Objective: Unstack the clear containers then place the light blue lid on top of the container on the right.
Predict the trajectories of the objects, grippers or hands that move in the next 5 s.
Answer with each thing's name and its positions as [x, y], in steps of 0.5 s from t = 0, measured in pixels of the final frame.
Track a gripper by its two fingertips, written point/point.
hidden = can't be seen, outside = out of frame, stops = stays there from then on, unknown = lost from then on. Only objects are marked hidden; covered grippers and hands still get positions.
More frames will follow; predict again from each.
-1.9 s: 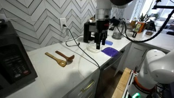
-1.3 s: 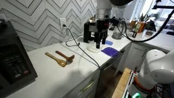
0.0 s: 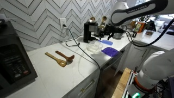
small clear container: [94, 46] [94, 46] [94, 46] [94, 46] [94, 46] [94, 45] [94, 43] [94, 39] [96, 36] [97, 35] [108, 32]
gripper: [107, 40]/[100, 39] [108, 43]/[101, 42] [107, 43]/[100, 43] [104, 43]/[97, 41] [103, 45]/[96, 43] [100, 46]/[97, 45] [99, 45]/[98, 44] [98, 41]/[98, 41] [102, 37]/[101, 37] [102, 37]/[102, 37] [112, 34]/[112, 33]

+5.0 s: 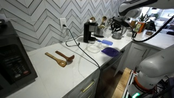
small clear container: [108, 32] [115, 33] [123, 35] [120, 38] [118, 40] stops
gripper: [112, 34]/[112, 33] [126, 34]/[125, 34] [128, 37]/[127, 36] [124, 40]/[124, 39] [122, 41]/[121, 40] [120, 39]/[115, 36] [118, 42]/[112, 40] [117, 44]/[111, 42] [114, 46]/[109, 43] [112, 46]/[109, 44] [112, 45]/[109, 44]

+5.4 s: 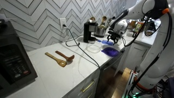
light blue lid: [107, 42] [107, 42] [106, 42] [106, 42] [107, 41] [108, 38] [113, 34] [114, 34] [117, 33] [120, 34] [121, 35]
gripper: [113, 45]/[108, 42] [112, 46]/[109, 44] [112, 45]/[111, 44] [112, 45]/[111, 44] [113, 43]/[112, 43] [114, 39]/[114, 39] [121, 35]/[120, 35] [122, 34]/[121, 34] [124, 34]/[123, 34] [128, 34]/[128, 34] [128, 35]/[127, 35]

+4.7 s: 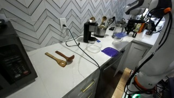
light blue lid: [121, 35] [121, 36] [120, 36] [119, 37] [118, 38] [118, 38] [117, 39] [117, 39] [117, 39] [116, 39] [117, 37]
gripper: [128, 34]/[127, 34] [128, 35]/[127, 35] [127, 35]/[126, 35] [124, 36]/[124, 36] [123, 37]/[123, 37] [123, 38]/[123, 38] [123, 39]/[122, 39] [122, 39]/[122, 39] [122, 39]/[121, 39] [121, 38]/[120, 38] [122, 36]/[122, 36]

